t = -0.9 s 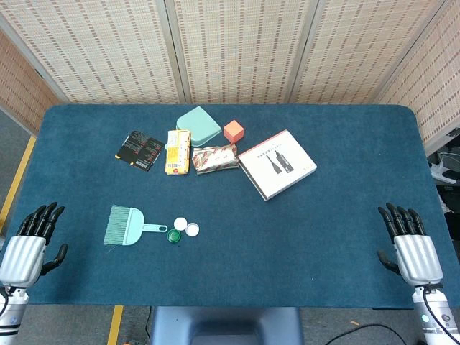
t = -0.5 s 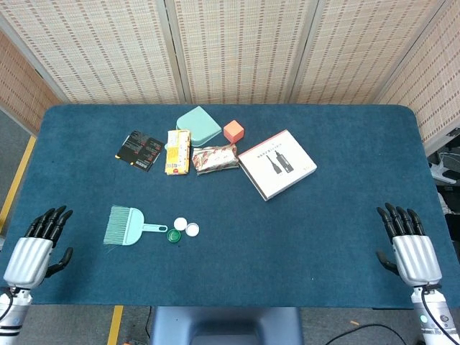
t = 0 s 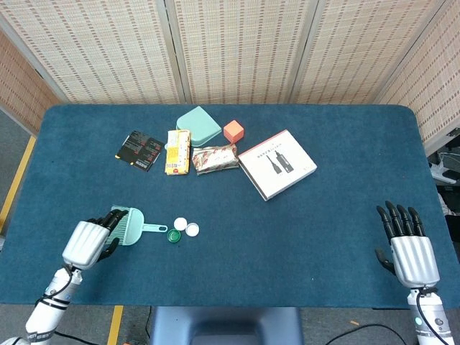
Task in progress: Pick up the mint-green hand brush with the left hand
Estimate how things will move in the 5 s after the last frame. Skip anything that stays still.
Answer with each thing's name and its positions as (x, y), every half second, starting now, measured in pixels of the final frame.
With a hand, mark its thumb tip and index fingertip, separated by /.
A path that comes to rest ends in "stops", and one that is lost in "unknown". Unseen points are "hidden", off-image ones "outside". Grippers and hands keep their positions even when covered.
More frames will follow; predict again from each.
mint-green hand brush: (129, 226) (129, 226) (129, 226) (129, 226) (130, 224) (150, 223) (171, 226) (194, 232) (188, 220) (148, 217) (134, 221)
green bottle cap: (174, 235) (174, 235) (174, 235) (174, 235) (174, 235) (174, 235) (174, 235) hidden (195, 241) stops
white bottle cap: (180, 224) (180, 224) (180, 224) (180, 224) (180, 224) (180, 224) (182, 224) (190, 225) stops
white bottle cap: (192, 229) (192, 229) (192, 229) (192, 229) (192, 229) (192, 229) (192, 229) hidden (206, 231) stops
left robot hand: (117, 239)/(126, 212) (142, 235)/(151, 213) (151, 236)/(160, 216) (151, 233)/(160, 217) (149, 229)/(158, 213) (164, 225)/(166, 211) (179, 228)/(181, 215) (202, 235)/(205, 221) (196, 227)/(200, 213) (159, 226)/(166, 211) (144, 230)/(156, 204)

